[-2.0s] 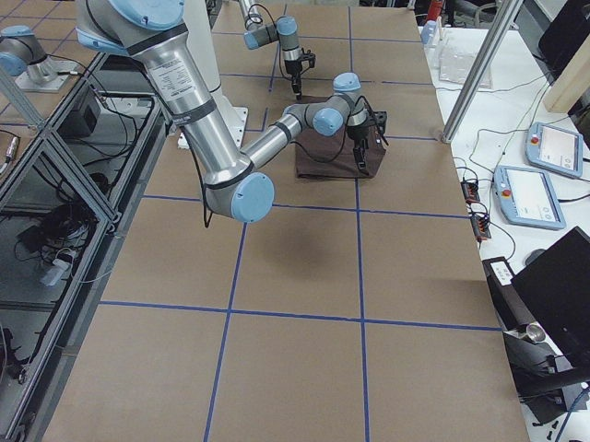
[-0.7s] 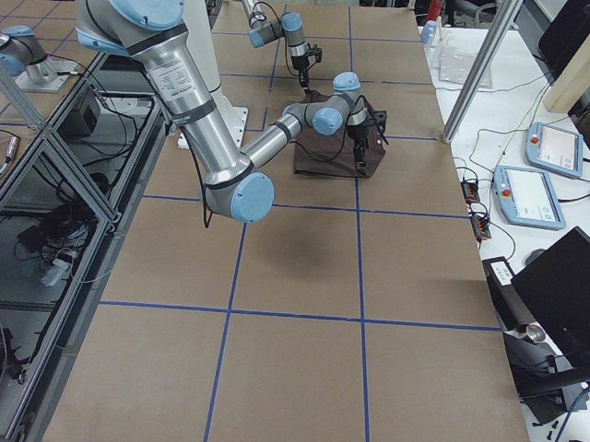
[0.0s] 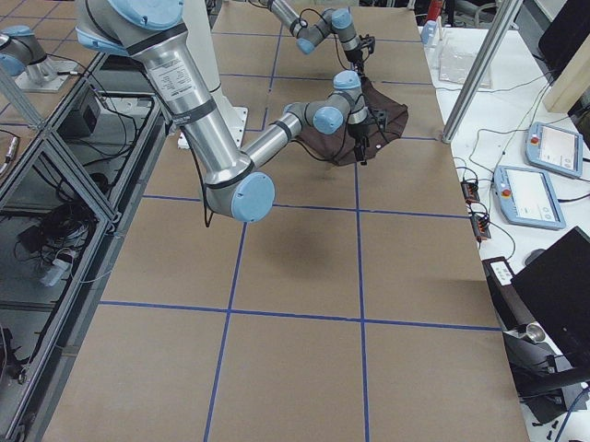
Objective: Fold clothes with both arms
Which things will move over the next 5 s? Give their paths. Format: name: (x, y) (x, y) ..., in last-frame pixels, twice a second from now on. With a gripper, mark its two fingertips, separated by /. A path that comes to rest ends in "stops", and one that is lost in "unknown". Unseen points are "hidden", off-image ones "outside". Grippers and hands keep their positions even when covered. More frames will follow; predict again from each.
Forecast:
dark brown shirt: (352, 124) (360, 121) (369, 118) (372, 116) (372, 116) (372, 116) (372, 116) (372, 116) (372, 116) (372, 116) (357, 124)
robot's left gripper: (360, 81)/(360, 81) (393, 80)/(393, 80) (390, 72)/(388, 79) (383, 67)/(379, 78) (382, 67)/(378, 78) stops
robot's right gripper: (367, 148)/(364, 164) (367, 144)/(364, 161) (362, 139)/(356, 155) (353, 137)/(348, 149) (345, 139)/(341, 148) (345, 141)/(341, 149) (341, 142)/(338, 149) (341, 143)/(337, 150) (340, 145)/(338, 149) (338, 147)/(338, 147) (322, 144)/(322, 144)

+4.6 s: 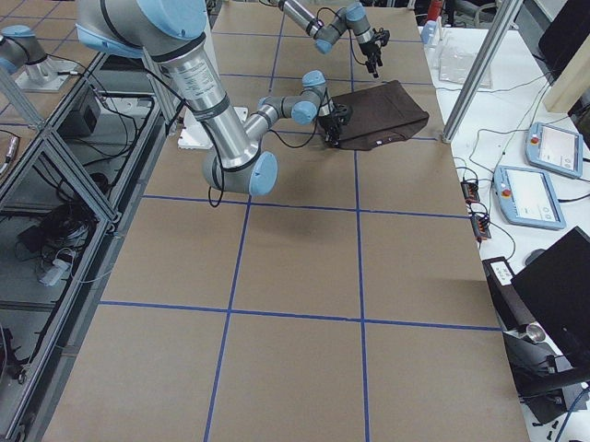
dark brown shirt: (372, 116) (351, 127) (334, 135) (324, 138) (324, 138) (324, 138) (324, 138) (324, 138) (323, 139) (320, 139) (318, 140)
robot's right gripper: (338, 146)/(338, 146) (312, 145)/(312, 145) (279, 153)/(279, 153) (272, 151)/(270, 158) (270, 145)/(269, 159) (267, 141)/(268, 151) (264, 143)/(266, 149) (267, 144)/(267, 144) (263, 152)/(263, 152) (257, 153)/(257, 153) (260, 140)/(258, 151)

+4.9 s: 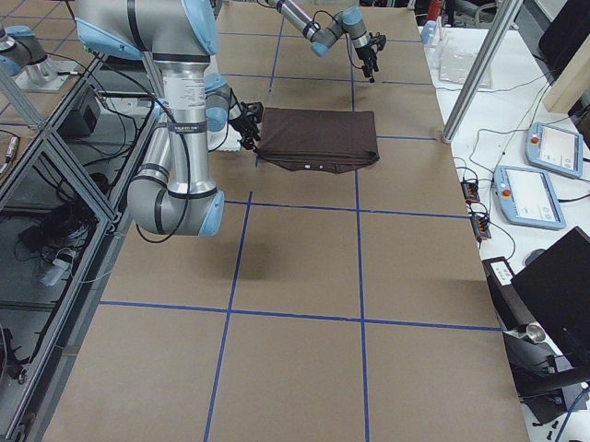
robot's left gripper: (376, 73)/(372, 83) (376, 73)/(372, 83) (376, 73)/(372, 83) (376, 73)/(372, 84) (376, 73)/(372, 84) (376, 73)/(372, 84) (372, 75)/(368, 84) (332, 82)/(329, 87) (286, 92)/(286, 97) (266, 106)/(267, 109) (264, 109)/(265, 112)
robot's right gripper: (259, 143)/(257, 152) (266, 140)/(267, 155) (268, 144)/(270, 158) (268, 149)/(269, 162) (269, 155)/(271, 167) (274, 161)/(275, 173) (282, 144)/(282, 159) (287, 122)/(282, 140) stops

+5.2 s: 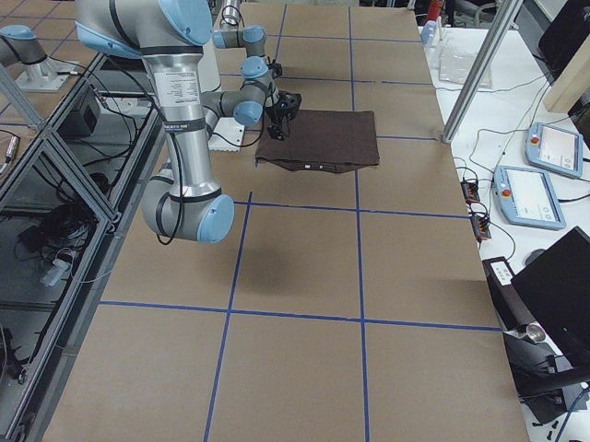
robot's right gripper: (290, 121)/(282, 140) (290, 122)/(283, 141) (291, 122)/(283, 141) (291, 123)/(284, 142) (290, 128)/(282, 144) (280, 137)/(271, 149) (280, 145)/(271, 157) (281, 148)/(272, 158) (280, 149)/(272, 160) (279, 154)/(270, 164) (278, 154)/(270, 164)

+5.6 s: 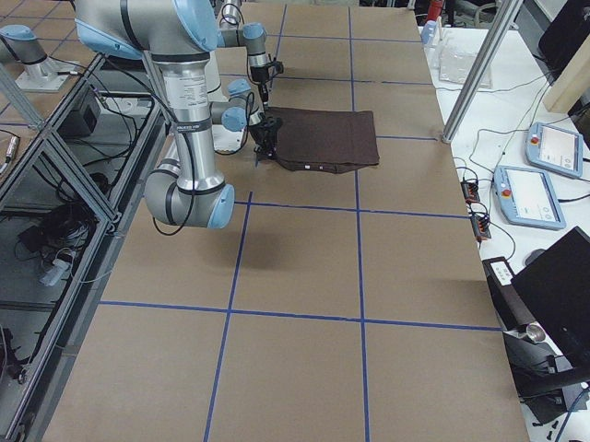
dark brown shirt: (319, 140) (316, 136) (308, 133) (298, 132) (305, 133) (308, 135) (309, 136) stops
robot's left gripper: (266, 111)/(266, 111) (266, 105)/(266, 105) (255, 73)/(255, 73) (268, 75)/(268, 75) (299, 77)/(299, 77) (318, 92)/(318, 93) (327, 95)/(327, 96) (331, 100)/(331, 101) (337, 92)/(336, 100) stops
robot's right gripper: (275, 157)/(273, 160) (274, 148)/(274, 149) (262, 119)/(261, 120) (265, 123)/(265, 124) (287, 126)/(286, 127) (305, 139)/(305, 140) (310, 144)/(310, 145) (312, 148)/(310, 151) (318, 133)/(311, 145) (303, 128)/(299, 141) (300, 140)/(299, 151)

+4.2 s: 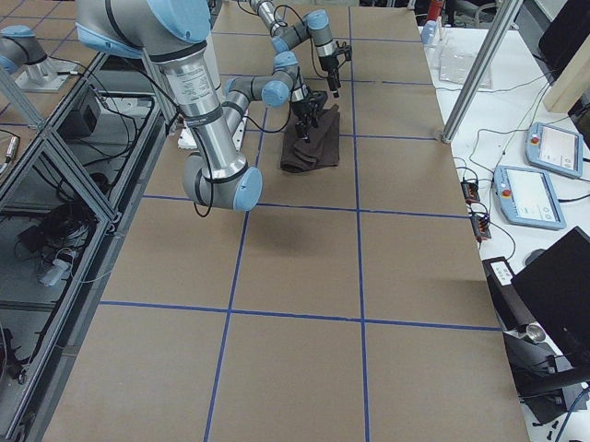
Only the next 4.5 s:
robot's right gripper: (312, 127)/(305, 141) (301, 134)/(298, 146) (302, 142)/(302, 152) (322, 148)/(323, 157) (350, 145)/(351, 155) (335, 129)/(334, 142) (318, 132)/(316, 144) (314, 140)/(312, 151) (310, 141)/(308, 151) (309, 144)/(308, 152)

